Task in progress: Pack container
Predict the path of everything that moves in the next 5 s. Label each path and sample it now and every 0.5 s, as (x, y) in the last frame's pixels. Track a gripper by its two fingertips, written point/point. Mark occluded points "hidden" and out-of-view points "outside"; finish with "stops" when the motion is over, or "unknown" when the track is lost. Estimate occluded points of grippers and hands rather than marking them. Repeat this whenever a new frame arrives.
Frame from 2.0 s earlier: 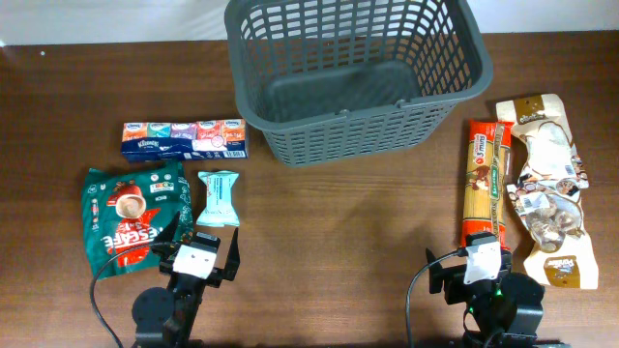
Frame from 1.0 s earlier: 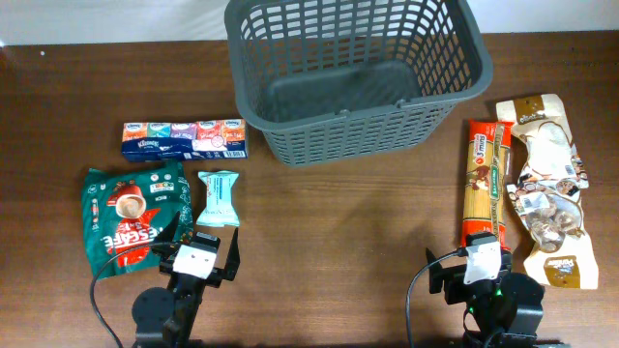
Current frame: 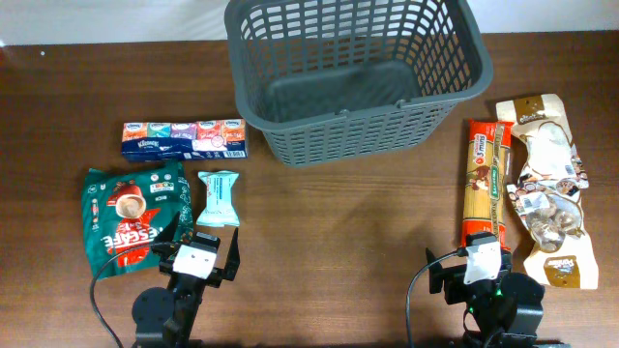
robot's left gripper: (184, 215)/(235, 230) (184, 215)/(235, 230) (184, 215)/(235, 230) (184, 215)/(235, 230) (186, 215)/(237, 231) (195, 208)/(246, 230) (200, 208)/(250, 232) (195, 201)/(248, 226) (177, 154)/(239, 188) (152, 139)/(225, 180) (164, 154)/(233, 197)
robot's right gripper: (430, 251)/(477, 241) (429, 251)/(477, 241) (430, 251)/(476, 241) (430, 251)/(477, 241) (428, 251)/(475, 241) (429, 239)/(472, 239) (424, 241)/(464, 240) (422, 235)/(464, 222) (433, 261)/(484, 228) (434, 279)/(484, 238) (444, 289)/(501, 241)

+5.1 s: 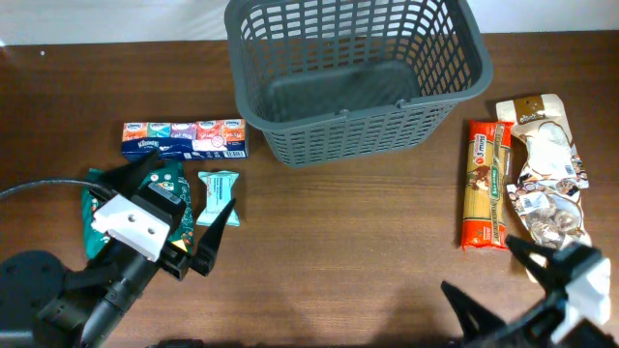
robot's left gripper: (165, 155)/(233, 198) (162, 146)/(229, 184) (146, 118)/(215, 148) (118, 132)/(200, 166) (115, 146)/(199, 181) (87, 137)/(172, 156) (64, 139)/(134, 133) (44, 190)/(101, 165) (84, 190)/(135, 174) (122, 178)/(170, 174) (126, 184)/(172, 183)
robot's right gripper: (446, 277)/(504, 236) (482, 183)/(545, 178) (520, 143)/(593, 144) (523, 154)/(598, 155) stops

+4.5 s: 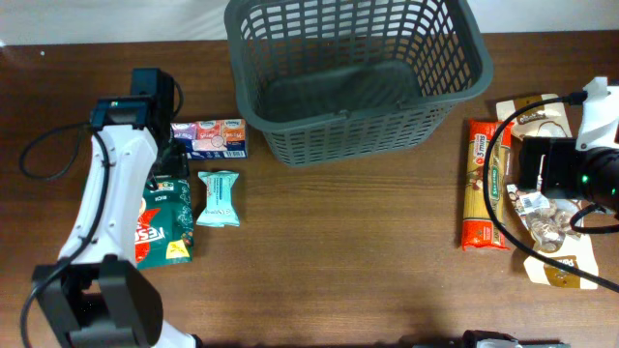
small light teal packet: (219, 199) (219, 199) (219, 199) (220, 201) (226, 201) (232, 199) stops
robot's left gripper: (122, 178)/(170, 174) (126, 184)/(172, 183) (158, 176)/(201, 179) (177, 177)/(218, 179) (168, 199)/(208, 205) (155, 202)/(195, 211) (145, 202)/(184, 213) (140, 201)/(180, 210) (145, 203)/(163, 205) (152, 203)/(152, 203) (150, 196)/(150, 196)

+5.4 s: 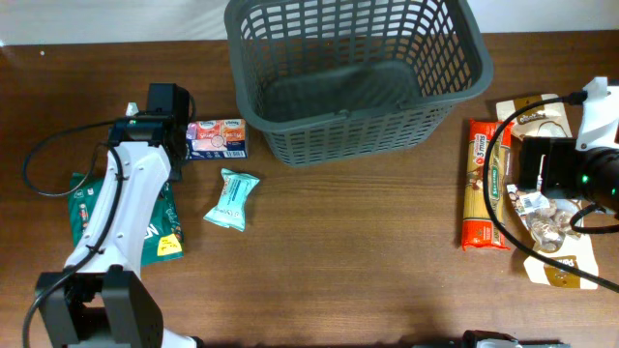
robot's left gripper: (135, 177)/(135, 177) (128, 175)/(150, 172) (135, 183)/(172, 182) (147, 155)/(186, 149) (98, 102)/(149, 88) outside/(3, 148) outside outside (9, 237)/outside (32, 268)/(28, 234) (67, 262)/(66, 233)

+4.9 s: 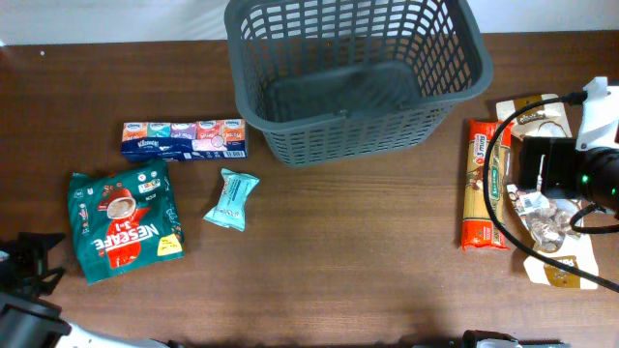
green Nescafe coffee bag: (126, 221) (126, 221) (126, 221) (126, 221) (126, 221) (126, 221) (128, 220) (137, 215) (142, 213) (133, 212) (109, 207)
robot's left gripper: (65, 264)/(65, 234) (66, 245)/(65, 220) (64, 237)/(65, 214) (79, 234)/(76, 215) (79, 232)/(78, 215) (78, 237)/(79, 219) (84, 236)/(84, 218) (101, 220)/(102, 208) (107, 212)/(107, 212) (101, 210)/(101, 210) (74, 178)/(74, 178)

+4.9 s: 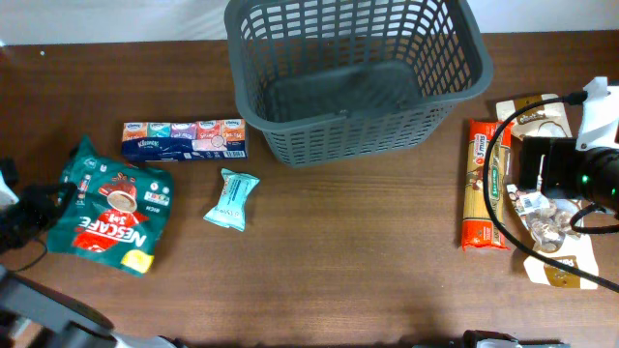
green Nescafe coffee bag: (112, 209) (98, 198) stops
robot's left gripper: (74, 185)/(74, 185) (84, 148)/(84, 148) (97, 148)/(111, 141) (29, 181)/(81, 160) (3, 195)/(61, 169) (51, 207)/(98, 181) (50, 202)/(86, 164) (63, 205)/(92, 166) (69, 206)/(96, 167) stops

